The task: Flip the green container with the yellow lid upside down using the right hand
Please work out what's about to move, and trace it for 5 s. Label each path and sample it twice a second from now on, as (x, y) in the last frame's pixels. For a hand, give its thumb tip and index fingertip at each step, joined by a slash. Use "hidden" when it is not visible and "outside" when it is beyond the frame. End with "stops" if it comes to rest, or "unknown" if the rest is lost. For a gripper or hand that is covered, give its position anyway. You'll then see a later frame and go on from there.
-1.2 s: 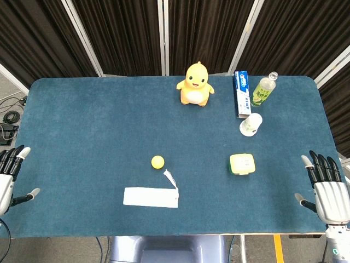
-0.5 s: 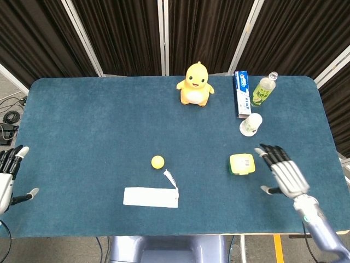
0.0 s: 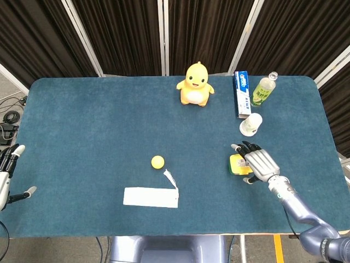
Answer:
green container with yellow lid: (242, 164) (241, 163) (241, 170) (240, 170) (240, 164) (240, 165) (237, 166) (239, 173) (244, 179) (247, 176) (247, 172)
right hand: (244, 179)/(232, 145) (244, 174)/(236, 150) (246, 180)/(235, 156) (250, 177)/(236, 147) (250, 176)/(234, 141) (244, 182)/(229, 154) (238, 178)/(228, 155) (241, 184)/(230, 160) (248, 188)/(234, 162) (252, 183)/(237, 154) (264, 176)/(255, 139)

